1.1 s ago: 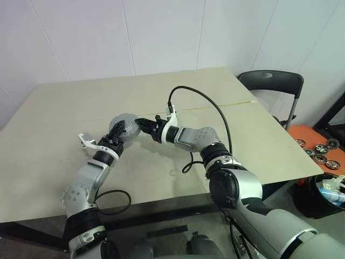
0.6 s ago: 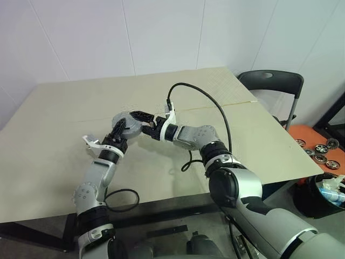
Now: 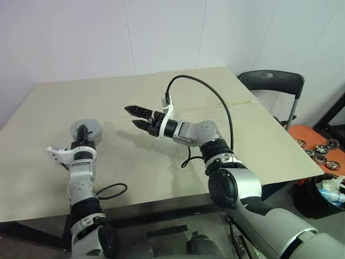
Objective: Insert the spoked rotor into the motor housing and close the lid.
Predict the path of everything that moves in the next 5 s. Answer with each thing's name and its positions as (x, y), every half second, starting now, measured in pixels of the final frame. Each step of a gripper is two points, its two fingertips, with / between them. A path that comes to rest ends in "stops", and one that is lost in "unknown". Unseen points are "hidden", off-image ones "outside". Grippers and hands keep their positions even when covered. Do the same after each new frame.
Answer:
gray round motor housing: (86, 132) (79, 145) (78, 146) (69, 154) (68, 154) hidden hidden (81, 147) stops
left gripper: (83, 125)/(86, 135) (78, 138)/(81, 147) (79, 133)/(82, 152) (52, 152)/(59, 173) (59, 152)/(60, 167) (121, 125)/(100, 118) (130, 128)/(111, 119) (140, 128)/(120, 117) (138, 129)/(119, 118) (129, 126)/(108, 116) (88, 131)/(60, 133)
right gripper: (125, 108)/(132, 121) (122, 99)/(129, 112) (120, 103)/(128, 114) (119, 108)/(127, 118) (127, 112)/(140, 114) (149, 117)/(174, 101) (157, 117)/(176, 105) (165, 118)/(179, 107) (163, 116)/(178, 105) (160, 115)/(174, 105) (157, 113)/(171, 101)

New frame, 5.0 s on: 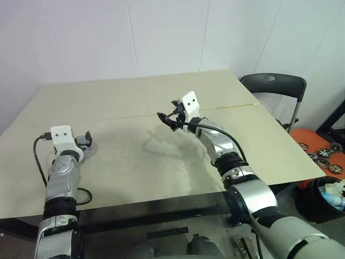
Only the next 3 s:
gray round motor housing: (81, 147) (81, 147) (83, 147) (85, 147) (112, 142) (135, 139) (143, 140)
left gripper: (88, 131)/(60, 133) (91, 139)/(65, 141) (91, 140)/(68, 142) (91, 140)/(72, 142) (119, 137)/(100, 137) (142, 136)/(124, 134) (150, 137)/(133, 134)

